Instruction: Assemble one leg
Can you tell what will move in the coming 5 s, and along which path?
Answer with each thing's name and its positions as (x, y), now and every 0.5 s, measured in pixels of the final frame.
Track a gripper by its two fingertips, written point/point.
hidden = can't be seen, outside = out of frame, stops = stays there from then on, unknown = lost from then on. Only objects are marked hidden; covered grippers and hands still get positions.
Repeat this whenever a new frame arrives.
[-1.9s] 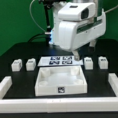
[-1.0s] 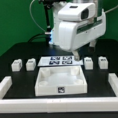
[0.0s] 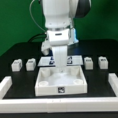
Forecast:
white square tabletop: (61, 81) (61, 81) (63, 82) (68, 83) (86, 87) (89, 88) stops
gripper: (62, 72)/(61, 64) (61, 74)/(60, 69) (60, 72)/(60, 71) (62, 73)/(62, 72) (84, 75)/(84, 74) (85, 78)/(85, 77) (85, 82)/(83, 74) (86, 82)/(83, 73) (90, 68)/(91, 61) (99, 58)/(109, 52) (101, 58)/(117, 55)

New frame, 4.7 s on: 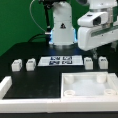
white table leg: (103, 63) (103, 63) (103, 63) (103, 63) (103, 63) (104, 63) (106, 63) (107, 60) (105, 51) (103, 48) (103, 42)
gripper: (98, 58)/(111, 53) (101, 60)/(117, 58) (99, 59)/(116, 57) (99, 58)/(116, 57) (99, 60)/(115, 60) (99, 62)/(115, 61) (104, 62)/(110, 61) (104, 61)/(110, 61) (101, 50)/(109, 49) (95, 47)/(103, 46) (97, 41)/(106, 39)

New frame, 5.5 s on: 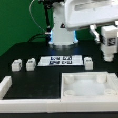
white table leg: (109, 43) (117, 48) (114, 62) (111, 76) (111, 77) (112, 79) (111, 80) (107, 79) (107, 79) (107, 79) (108, 79)
gripper: (99, 42)/(110, 40) (112, 46)/outside (109, 62)/outside (104, 74)/(115, 72) (106, 76)/(116, 74) (105, 77)/(115, 76) (105, 79)/(115, 77) (99, 80)/outside (99, 80)/outside (96, 76)/outside (99, 74)/outside

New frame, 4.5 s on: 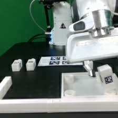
white table leg: (107, 79) (108, 79) (109, 79) (110, 79) (110, 80) (110, 80) (112, 80) (113, 80) (112, 80) (111, 80) (110, 81)
gripper: (96, 76)/outside (99, 74)/outside (100, 78)/outside (106, 77)/(117, 74) (106, 76)/(116, 78) (108, 75)/(114, 79) (110, 74)/(113, 80) (105, 74)/outside (102, 77)/outside (107, 77)/(117, 78) (111, 77)/(114, 81)

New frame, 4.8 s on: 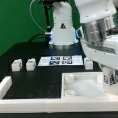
gripper: (109, 77)/(116, 80) (111, 77)/(115, 81) (106, 76)/outside (102, 78)/outside (106, 78)/outside (106, 78)/(115, 79) (112, 76)/(117, 80) (103, 75)/outside (99, 78)/outside (107, 77)/outside (108, 77)/(116, 79)

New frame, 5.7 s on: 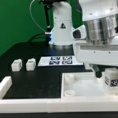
white table leg: (112, 82) (112, 82) (111, 82) (110, 82) (108, 82) (109, 82) (109, 82) (110, 82) (111, 82) (110, 82) (109, 82)
gripper: (102, 77)/outside (98, 80)/outside (103, 80)/outside (105, 80)/(116, 79) (103, 80)/(114, 80) (105, 78)/(115, 80) (106, 78)/(114, 80) (99, 79)/outside (98, 81)/outside (101, 80)/(116, 77) (105, 78)/(116, 80)

